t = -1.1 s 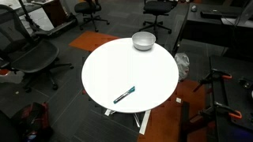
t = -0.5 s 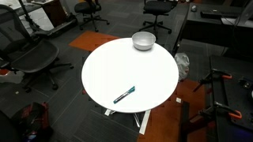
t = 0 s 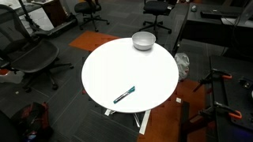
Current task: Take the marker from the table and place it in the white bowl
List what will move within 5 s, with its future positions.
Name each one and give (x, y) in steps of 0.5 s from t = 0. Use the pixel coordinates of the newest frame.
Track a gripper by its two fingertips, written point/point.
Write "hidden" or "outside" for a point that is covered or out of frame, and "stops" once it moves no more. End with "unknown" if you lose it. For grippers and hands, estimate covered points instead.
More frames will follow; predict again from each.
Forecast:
teal marker: (124, 95) (124, 95) (124, 95) (124, 95) (124, 95) (124, 95) (124, 95) (124, 95) (124, 95) (124, 94) (122, 82)
gripper: (169, 3)/(167, 13) (153, 8)/(155, 21) (137, 23)/(143, 38) (127, 46)/(137, 61) (120, 62)/(131, 76) (115, 74)/(127, 86) (115, 82)/(127, 93) (117, 89)/(129, 100) (119, 95)/(125, 101) (120, 97)/(122, 99) (118, 89)/(120, 91)

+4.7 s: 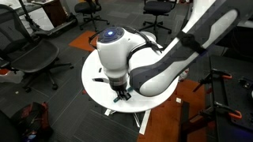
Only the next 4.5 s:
teal marker: (124, 94) (120, 72) (118, 50) (125, 32) (134, 23) (140, 26) (145, 33) (145, 37) (144, 41) (143, 43)
gripper: (120, 96)/(122, 98) (115, 78)/(116, 81) (113, 50)/(113, 52) (120, 29)/(119, 31) (130, 20)/(128, 22) (138, 19)/(136, 21) (143, 29)/(141, 30) (145, 34)/(143, 35) (147, 32)/(141, 33) (148, 28)/(137, 32)

